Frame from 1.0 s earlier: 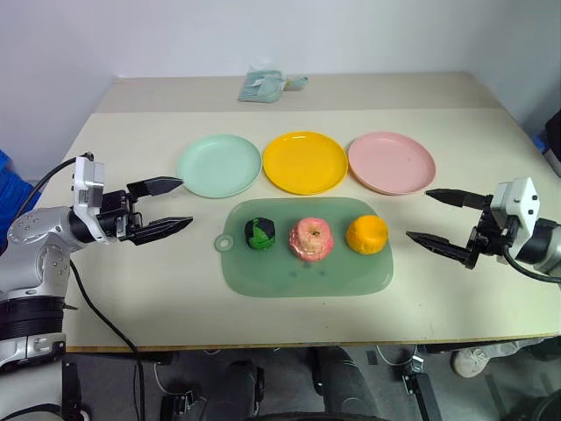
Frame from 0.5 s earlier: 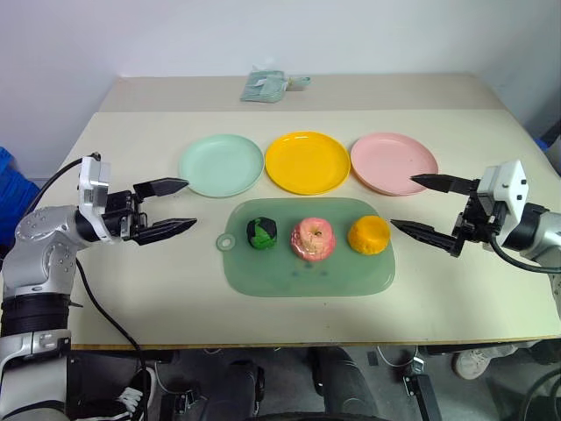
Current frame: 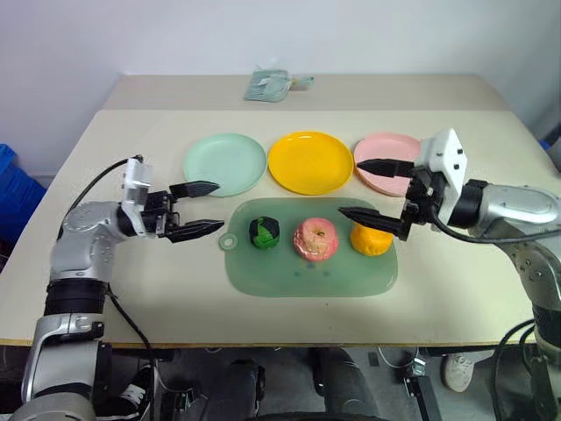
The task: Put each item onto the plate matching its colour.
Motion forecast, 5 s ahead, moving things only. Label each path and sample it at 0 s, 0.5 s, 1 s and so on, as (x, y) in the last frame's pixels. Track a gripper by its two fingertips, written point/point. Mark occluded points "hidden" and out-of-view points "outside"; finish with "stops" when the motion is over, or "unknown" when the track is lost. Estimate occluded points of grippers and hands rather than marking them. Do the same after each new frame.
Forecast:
green and black toy fruit: (266, 233) (266, 233) (266, 233) (255, 187) (221, 161) (227, 156) stops
pink apple: (318, 239) (318, 239) (318, 239) (318, 239) (318, 239) (314, 237) (309, 235) (322, 204) (389, 160) (386, 168) (386, 168)
yellow-orange fruit: (372, 236) (375, 237) (375, 237) (375, 237) (375, 237) (373, 236) (371, 235) (369, 234) (369, 234) (369, 234) (364, 225)
left gripper: (225, 222)/(220, 186) (263, 244)/(259, 206) (279, 253)/(273, 217) (266, 193)/(257, 176) (238, 146)/(213, 139) (239, 177)/(220, 158) (243, 217)/(235, 186) (247, 235)/(245, 197) (261, 208)/(249, 171) (252, 224)/(247, 184) (252, 230)/(247, 191)
right gripper: (337, 209)/(356, 165) (330, 220)/(346, 177) (327, 222)/(345, 181) (325, 215)/(344, 174) (310, 175)/(337, 139) (307, 201)/(328, 167) (304, 227)/(317, 196) (316, 211)/(327, 187) (377, 163)/(383, 146) (353, 166)/(379, 136) (358, 241)/(368, 210)

